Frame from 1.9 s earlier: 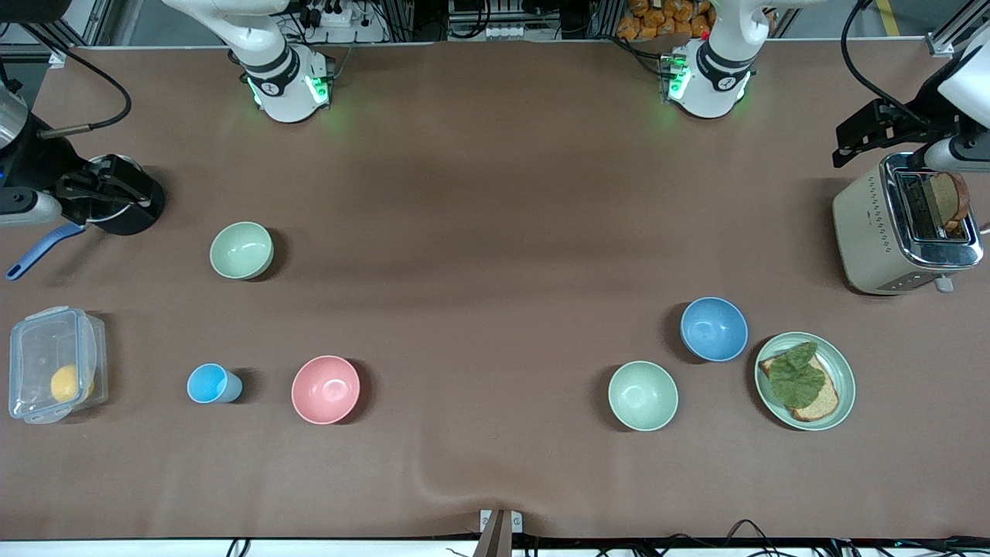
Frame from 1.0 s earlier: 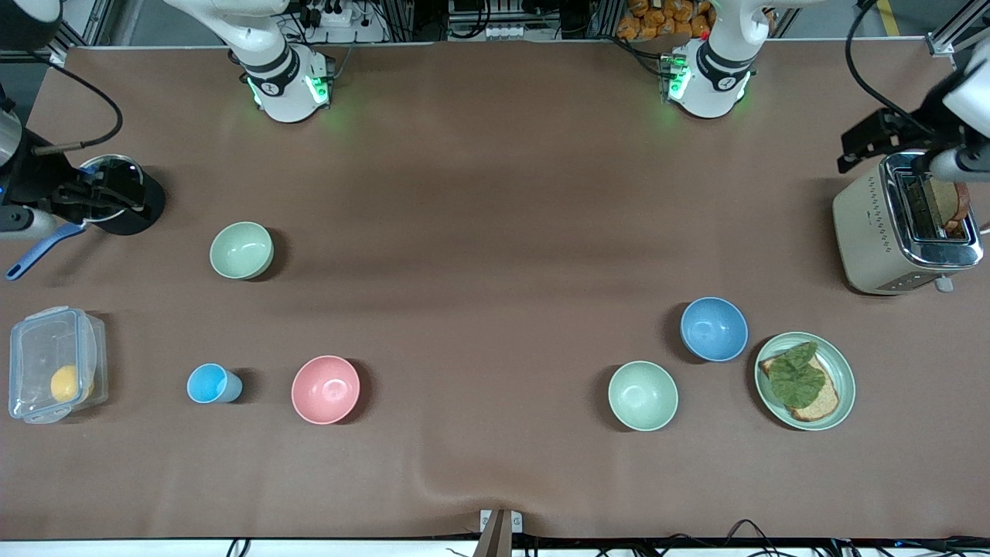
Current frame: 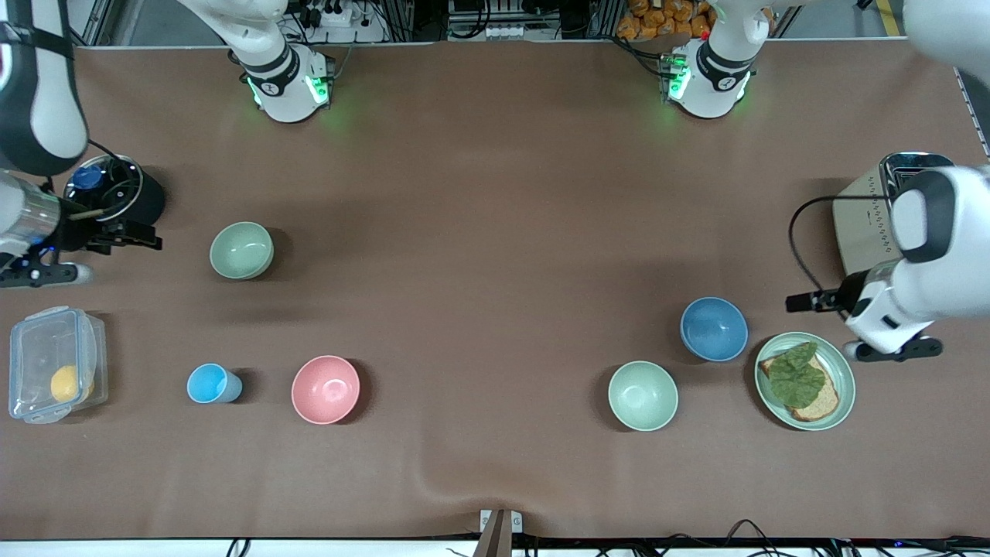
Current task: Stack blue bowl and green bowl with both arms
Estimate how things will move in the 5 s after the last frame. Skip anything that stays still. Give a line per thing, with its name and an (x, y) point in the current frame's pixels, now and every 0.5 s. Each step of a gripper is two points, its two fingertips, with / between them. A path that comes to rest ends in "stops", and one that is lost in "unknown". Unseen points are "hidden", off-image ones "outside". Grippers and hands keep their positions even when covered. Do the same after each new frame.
green bowl: (241, 251) (241, 251) (241, 251) (241, 251) (241, 256) (250, 258) (295, 259) (356, 259) (428, 248) (477, 243) (481, 242)
blue bowl: (713, 330) (713, 330) (713, 330) (713, 330) (711, 331) (710, 331) (714, 335) (719, 340) (718, 339) (699, 321) (665, 296)
robot's left gripper: (790, 306)/(838, 302) (751, 318)/(793, 313) (722, 324)/(762, 317) (718, 331)/(753, 324) (730, 330)/(737, 329) (733, 330)/(736, 329) (733, 331)/(737, 330) (745, 337)/(747, 337) (742, 334)/(744, 333) (723, 317)/(725, 316) (695, 291)/(697, 291)
robot's right gripper: (111, 249)/(158, 245) (149, 255)/(190, 249) (171, 258)/(210, 252) (195, 267)/(221, 263) (212, 264)/(214, 264) (222, 261)/(224, 260) (262, 264)/(263, 264) (328, 255)/(329, 255) (405, 240)/(406, 240) (452, 234)/(454, 235) (462, 230)/(464, 230)

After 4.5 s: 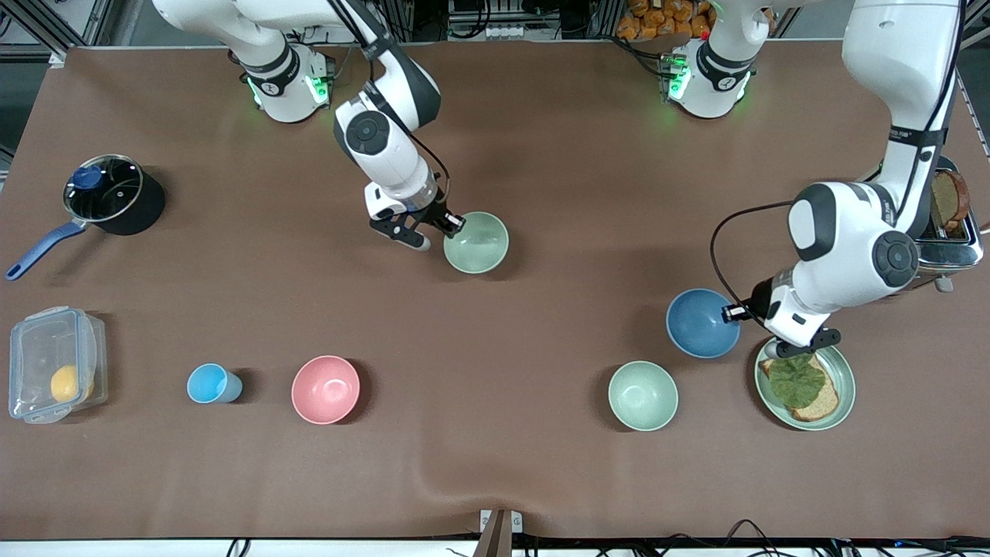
blue bowl: (702, 323) (669, 299) (635, 274) (602, 255) (560, 239) (531, 233) (513, 234) (494, 236) (486, 238) stops
robot's left gripper: (725, 319)/(727, 318) (698, 294)/(700, 293) (655, 267)/(657, 266) (628, 253)/(630, 253) (583, 233)/(586, 232) (547, 231)/(549, 231) (523, 234)/(525, 233) (512, 229)/(514, 228) (507, 232)/(513, 231) (496, 235)/(529, 225) (551, 241)/(595, 223)
robot's right gripper: (450, 234)/(452, 234) (462, 230)/(463, 231) (452, 227)/(471, 237) (447, 229)/(472, 253) (444, 236)/(461, 268) (450, 243)/(460, 278) (452, 242)/(462, 277) (452, 242)/(462, 276) (452, 242)/(462, 276) (452, 242)/(464, 276) (425, 251)/(441, 285)

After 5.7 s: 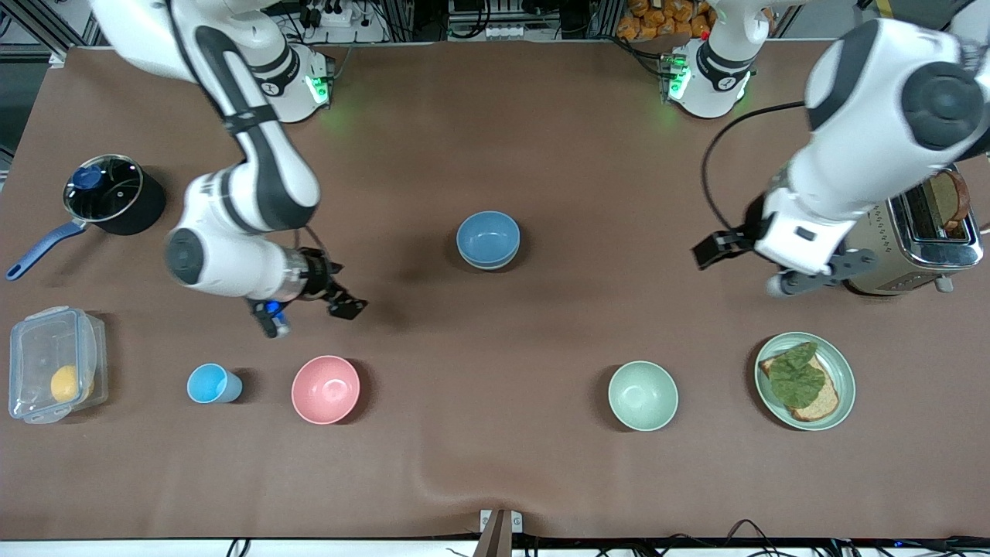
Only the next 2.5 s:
robot's left gripper: (702, 264)/(753, 248) (766, 250)/(822, 242) (795, 226)/(856, 220) (809, 191)/(873, 186) (827, 182)/(893, 179) (845, 183)/(912, 180)
robot's right gripper: (339, 271)/(363, 304) (272, 281)/(301, 312) (221, 287)/(256, 315) (173, 258)/(222, 278) (141, 241)/(195, 257) (107, 242)/(165, 244)

